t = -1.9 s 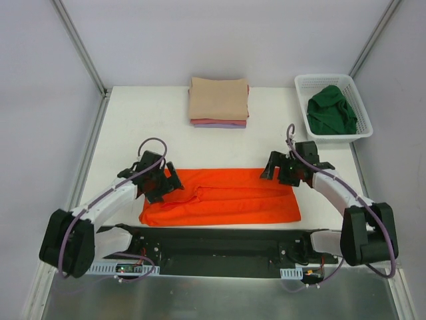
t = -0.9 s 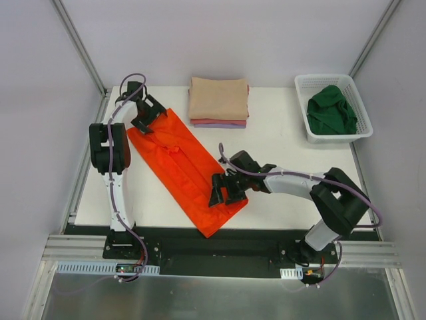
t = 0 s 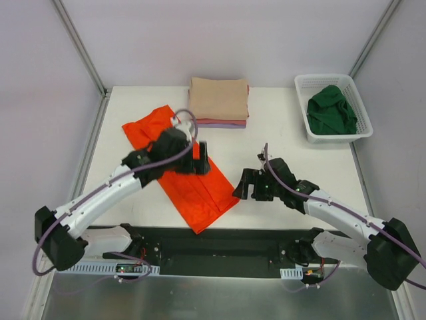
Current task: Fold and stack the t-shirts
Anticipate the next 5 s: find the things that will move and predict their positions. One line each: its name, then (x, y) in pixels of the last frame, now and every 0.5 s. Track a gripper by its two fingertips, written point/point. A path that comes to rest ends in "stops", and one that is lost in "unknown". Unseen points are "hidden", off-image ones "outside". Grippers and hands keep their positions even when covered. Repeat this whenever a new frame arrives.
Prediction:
orange t-shirt: (181, 167) (181, 167) (181, 167) (180, 169) (183, 167) (194, 174) (191, 170) (184, 164) (182, 160) (180, 158) (179, 157)
robot's left gripper: (186, 165)/(209, 167) (195, 220)/(212, 231) (197, 224)/(207, 230) (202, 224)/(202, 225) (207, 222)/(208, 223) (235, 228)/(235, 228) (216, 212)/(216, 213) (193, 189)/(194, 189) (177, 179)/(178, 179) (178, 172)/(179, 172) (171, 168)/(172, 167)
robot's right gripper: (233, 194)/(251, 195) (231, 199)/(246, 202) (227, 201)/(240, 204) (229, 202)/(234, 203) (237, 200)/(237, 200) (253, 202)/(253, 202) (241, 186)/(241, 186) (217, 160)/(217, 160) (209, 154)/(209, 154) (210, 149)/(210, 149) (203, 144)/(203, 144)

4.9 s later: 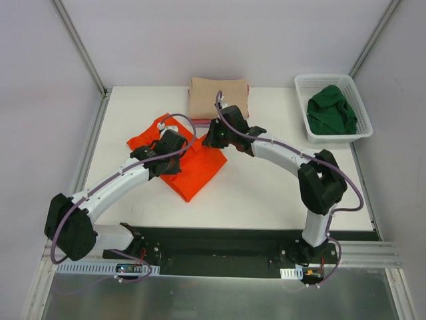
orange t-shirt: (179, 157) (178, 156) (178, 156) (178, 156) (178, 156) (176, 156) (175, 155) (174, 155) (175, 156) (174, 157) (184, 170)
robot's left gripper: (173, 168)/(173, 168) (168, 164)/(169, 164) (155, 156)/(179, 153) (161, 173)/(184, 168) (160, 170)/(181, 162) (157, 166)/(177, 157) (181, 184)/(203, 185) (178, 195)/(191, 197) (184, 195)/(185, 195) (186, 197)/(187, 197) (202, 208)/(203, 209)
robot's right gripper: (203, 144)/(203, 144) (200, 147)/(200, 147) (188, 139)/(203, 139) (185, 146)/(200, 147) (175, 138)/(189, 139) (182, 132)/(196, 134) (213, 150)/(228, 153) (216, 163)/(231, 167) (215, 162)/(226, 166) (218, 165)/(222, 166) (230, 169)/(230, 169)

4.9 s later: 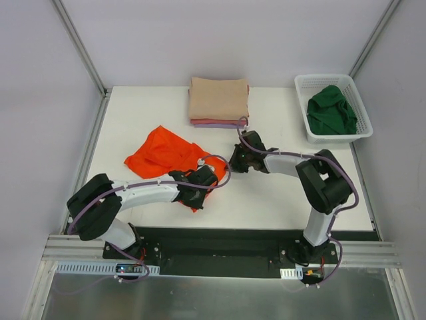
orange t-shirt: (178, 167) (222, 188) (241, 195) (234, 190) (233, 187) (229, 186) (229, 186) (228, 185) (227, 185) (221, 188) (220, 189)
robot's left gripper: (197, 206)/(198, 206) (239, 222)/(240, 222) (252, 224)/(253, 225) (232, 206)/(233, 206) (217, 196)/(218, 196) (206, 189)/(207, 189) (192, 189)/(205, 188) (196, 182)/(216, 180) (195, 191)/(216, 189) (195, 171)/(216, 170) (192, 173)/(213, 173)
robot's right gripper: (226, 168)/(226, 168) (265, 171)/(265, 171) (283, 170)/(283, 170) (265, 159)/(265, 159) (248, 151)/(248, 151) (236, 149)/(236, 149) (226, 147)/(236, 147) (226, 153)/(244, 154) (230, 163)/(246, 168) (230, 183)/(246, 189) (235, 172)/(254, 176)

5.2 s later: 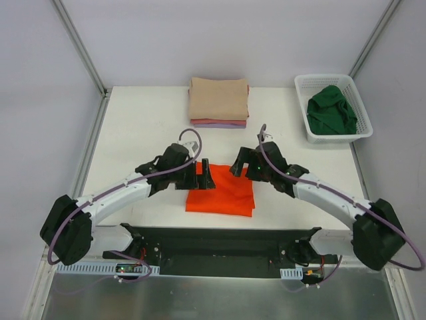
orange t-shirt: (220, 189) (220, 188) (220, 187) (220, 187) (219, 187) (218, 181) (219, 139) (220, 97) (219, 89) (219, 93) (218, 97)
robot's left gripper: (195, 186)/(215, 186) (195, 206)/(215, 206) (186, 182)/(207, 182) (179, 187)/(198, 184) (194, 189)/(197, 189) (198, 187)/(198, 187) (205, 139)/(206, 139) (202, 90)/(202, 89) (199, 88)/(199, 88) (198, 91)/(198, 90) (183, 93)/(199, 90)
robot's right gripper: (231, 169)/(251, 173) (230, 163)/(248, 169) (244, 153)/(264, 158) (244, 184)/(263, 190) (234, 187)/(243, 190) (237, 188)/(237, 188) (238, 141)/(238, 141) (240, 93)/(241, 93) (239, 91)/(239, 91) (238, 94)/(239, 94) (238, 90)/(251, 93)

